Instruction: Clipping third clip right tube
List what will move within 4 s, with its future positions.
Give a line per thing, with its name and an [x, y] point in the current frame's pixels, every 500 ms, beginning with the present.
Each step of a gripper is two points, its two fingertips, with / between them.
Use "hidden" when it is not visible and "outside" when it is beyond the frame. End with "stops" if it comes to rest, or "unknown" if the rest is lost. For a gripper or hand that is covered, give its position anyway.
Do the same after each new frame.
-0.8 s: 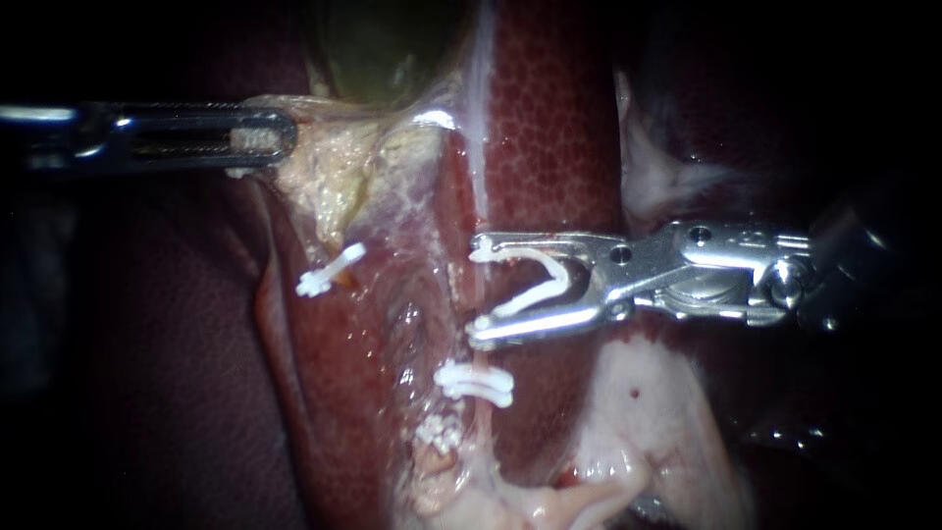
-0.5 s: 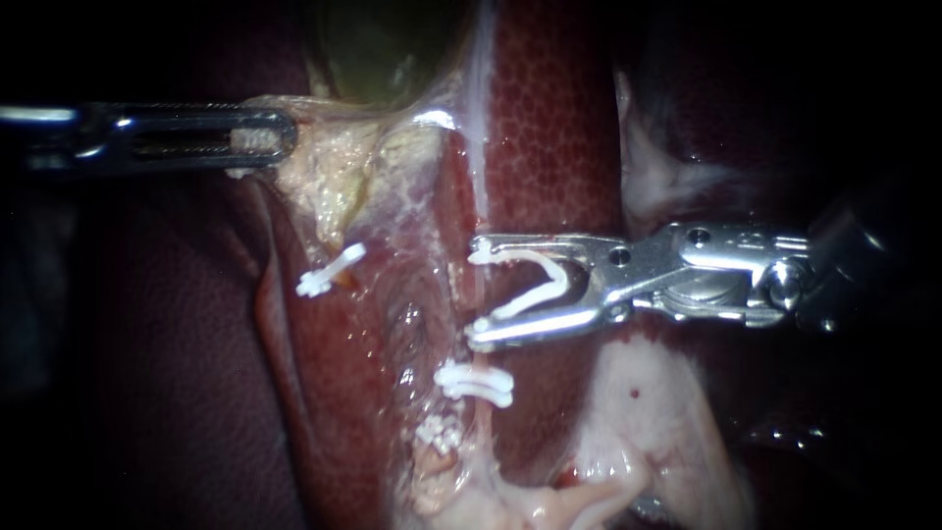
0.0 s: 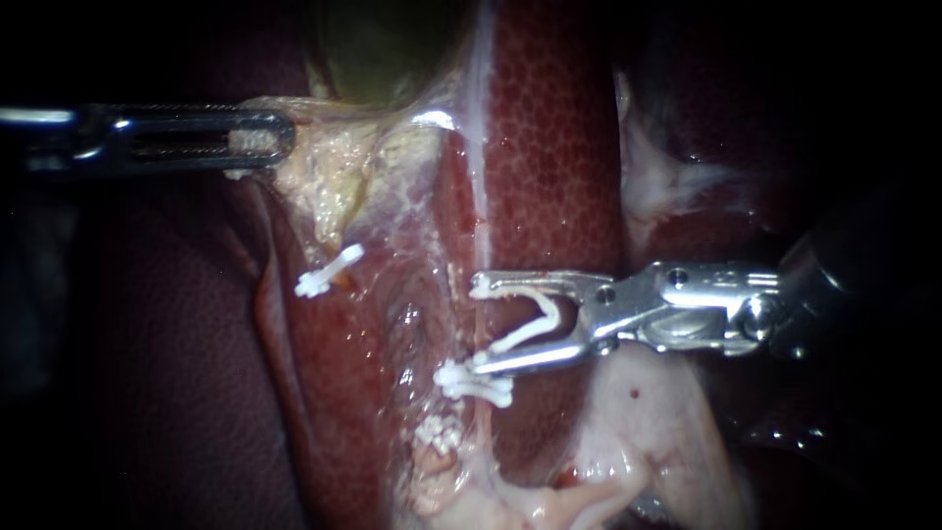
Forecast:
white surgical clip: [518, 321] [533, 341] [518, 347] [485, 351] [471, 353] [469, 349] [464, 341] [461, 333] [461, 325]
right gripper: [475, 278]/[474, 368] [491, 300]/[493, 387] [478, 310]/[475, 392] [447, 317]/[443, 395] [432, 322]/[430, 394] [428, 324]/[424, 386] [421, 330]/[418, 364] [416, 330]/[413, 348] [414, 320]/[411, 341]

